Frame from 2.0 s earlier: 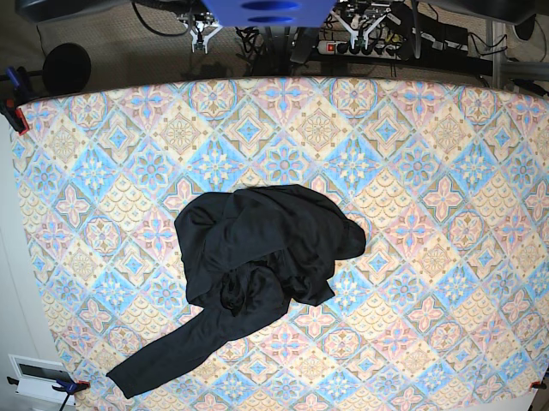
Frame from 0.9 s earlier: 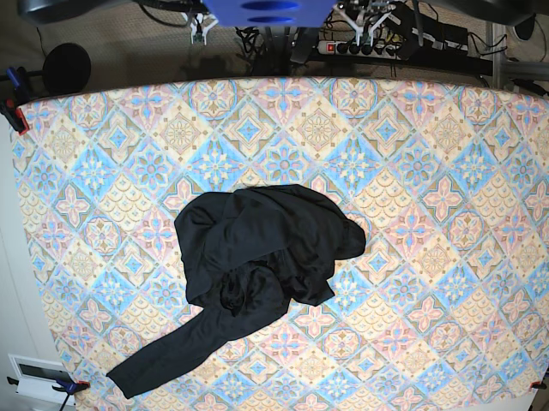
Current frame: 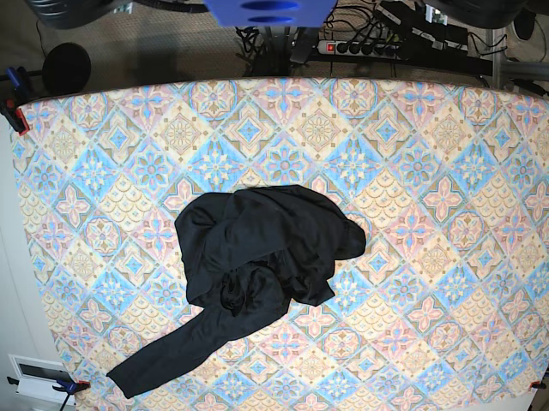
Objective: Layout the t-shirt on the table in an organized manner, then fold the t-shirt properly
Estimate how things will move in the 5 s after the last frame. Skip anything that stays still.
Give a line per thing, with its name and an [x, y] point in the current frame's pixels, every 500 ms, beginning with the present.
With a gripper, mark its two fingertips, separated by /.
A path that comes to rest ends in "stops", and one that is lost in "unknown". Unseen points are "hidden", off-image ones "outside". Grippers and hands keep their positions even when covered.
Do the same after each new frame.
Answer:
black long-sleeved t-shirt: [251, 265] [251, 265] [251, 265] [251, 265] [251, 265] [261, 263] [309, 251] [341, 242] stops
robot's left gripper: [417, 13]/[416, 13] [441, 86]/[439, 85] [416, 170]/[413, 170] [369, 220]/[356, 219] [325, 223]/[307, 223] [327, 222]/[325, 222] [449, 216]/[447, 216] [477, 185]/[471, 187] [467, 153]/[458, 157] [460, 152]/[451, 156] [459, 166]/[449, 171]
robot's right gripper: outside [144, 40]/[144, 40] [204, 134]/[203, 134] [213, 170]/[203, 172] [214, 160]/[204, 163] [214, 159]/[204, 161] [227, 168]/[217, 171] [237, 199]/[228, 202] [262, 238]/[245, 245] [270, 243]/[255, 251] [277, 210]/[276, 211]

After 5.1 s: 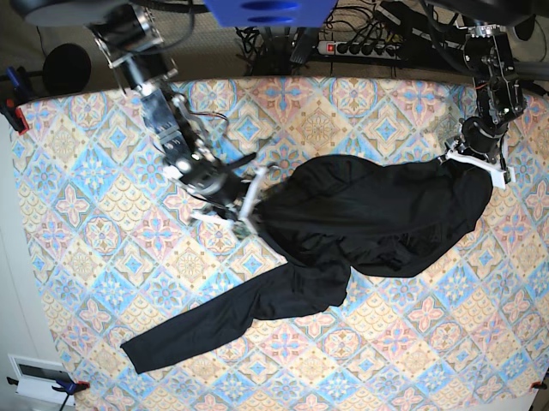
black long-sleeved t-shirt: [340, 241] [328, 231] [329, 225] [335, 218] [335, 218] [332, 220] [325, 224] [314, 227] [311, 227] [309, 227] [305, 226]
robot's left gripper: [460, 173]/[450, 177] [432, 199]/[420, 200] [403, 156]/[402, 156] [398, 125]/[397, 125] [397, 122]/[396, 122] [395, 126]/[395, 126] [395, 129]/[394, 129] [395, 133]/[394, 133] [404, 148]/[403, 148] [405, 158]/[404, 158] [406, 161]/[405, 161]
robot's right gripper: [258, 210]/[256, 211] [219, 160]/[218, 160] [231, 177]/[214, 186] [281, 200]/[264, 213] [292, 201]/[276, 215] [264, 222]/[263, 223] [199, 263]/[198, 263] [177, 273]/[165, 274] [188, 226]/[176, 228] [176, 216]/[164, 219] [132, 210]/[131, 210]

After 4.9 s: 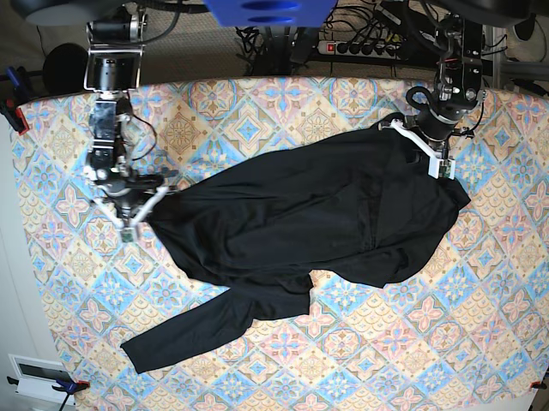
black long-sleeved t-shirt: [307, 226] [295, 226] [294, 226] [295, 227] [321, 231] [334, 232] stops
robot's left gripper: [406, 161]/[405, 161] [406, 167]/[405, 167] [414, 221]/[400, 220] [391, 205]/[375, 203] [464, 221]/[463, 222] [517, 221]/[516, 221] [502, 187]/[501, 187] [478, 107]/[477, 107] [477, 108]/[476, 109] [478, 119]/[477, 120] [461, 149]/[460, 150]
robot's right gripper: [152, 213]/[150, 213] [121, 199]/[119, 199] [118, 220]/[108, 220] [117, 220]/[106, 220] [164, 205]/[153, 208] [205, 198]/[194, 204] [204, 239]/[194, 244] [211, 265]/[199, 272] [243, 263]/[226, 277] [236, 245]/[222, 259] [245, 239]/[245, 239]

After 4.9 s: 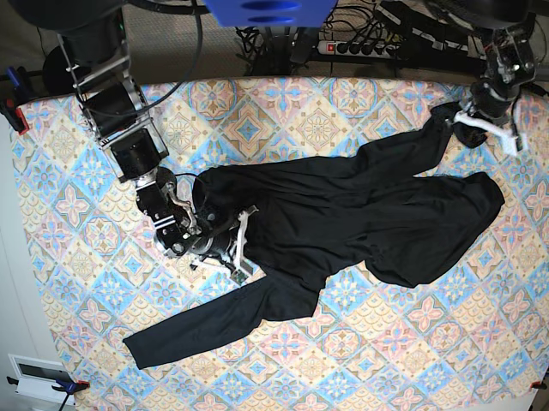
black long-sleeved t-shirt: [333, 228] [330, 235] [325, 255] [320, 268] [316, 266] [294, 247] [276, 225] [271, 217] [272, 218] [281, 227] [290, 235]
robot's left gripper: [467, 141]/[466, 142] [422, 160]/[421, 160] [379, 186]/[378, 186] [315, 260]/[314, 260] [341, 270]/[336, 270] [406, 279]/[396, 282] [416, 287]/[407, 289] [425, 272]/[409, 277] [410, 277]/[394, 281] [415, 312]/[414, 312] [457, 293]/[457, 293]
robot's right gripper: [247, 238]/[247, 238] [210, 293]/[210, 293] [186, 348]/[186, 348] [173, 346]/[173, 346] [190, 259]/[190, 259] [215, 155]/[215, 155] [206, 78]/[206, 78] [190, 75]/[186, 83] [190, 78]/[185, 86] [187, 94]/[184, 100] [212, 187]/[205, 195]

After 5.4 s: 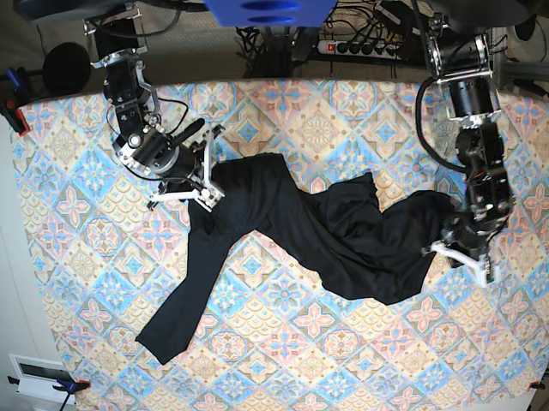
black long-sleeved t-shirt: [298, 242] [296, 240] [295, 240] [294, 240] [294, 240] [294, 239] [294, 238] [291, 233] [287, 228] [287, 227] [297, 235]
robot's left gripper: [446, 268]/[443, 268] [431, 269]/[428, 269] [435, 261]/[432, 262] [423, 251]/[419, 252] [429, 267]/[412, 274] [425, 285]/[408, 293] [425, 290]/[408, 299] [414, 289]/[397, 297] [419, 284]/[401, 291] [403, 265]/[389, 267] [405, 281]/[404, 281]
robot's right gripper: [212, 180]/[205, 187] [188, 197]/[180, 203] [166, 191]/[158, 196] [181, 226]/[172, 231] [213, 230]/[194, 243] [227, 229]/[209, 238] [222, 227]/[219, 228] [214, 189]/[213, 190] [183, 146]/[181, 147] [184, 152]/[182, 153] [182, 175]/[181, 176]

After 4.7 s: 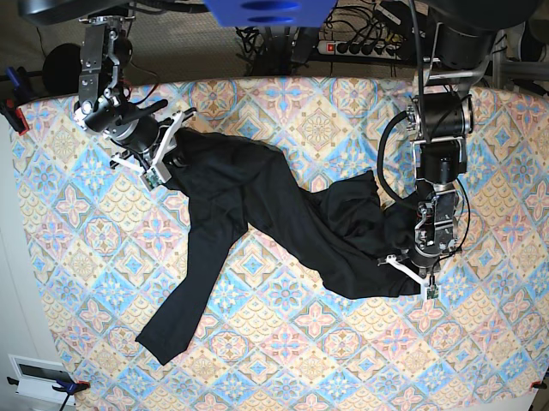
black long-sleeved t-shirt: [287, 227] [303, 240] [329, 262] [336, 319] [324, 335] [324, 298] [329, 257] [324, 238] stops
robot's left gripper: [394, 266]/[393, 266] [433, 315]/[432, 315] [491, 386]/[490, 386] outside outside [517, 332]/[516, 333] [488, 220]/[487, 220] [483, 167]/[473, 169] [503, 215]/[491, 221] [475, 253]/[463, 260] [460, 249]/[448, 256]
robot's right gripper: [183, 158]/[182, 159] [178, 200]/[177, 200] [168, 261]/[167, 261] [151, 376]/[150, 376] outside [166, 299]/[165, 300] [184, 184]/[183, 185] [157, 158]/[150, 162] [168, 171]/[156, 179] [189, 172]/[176, 180] [188, 172]/[176, 180]

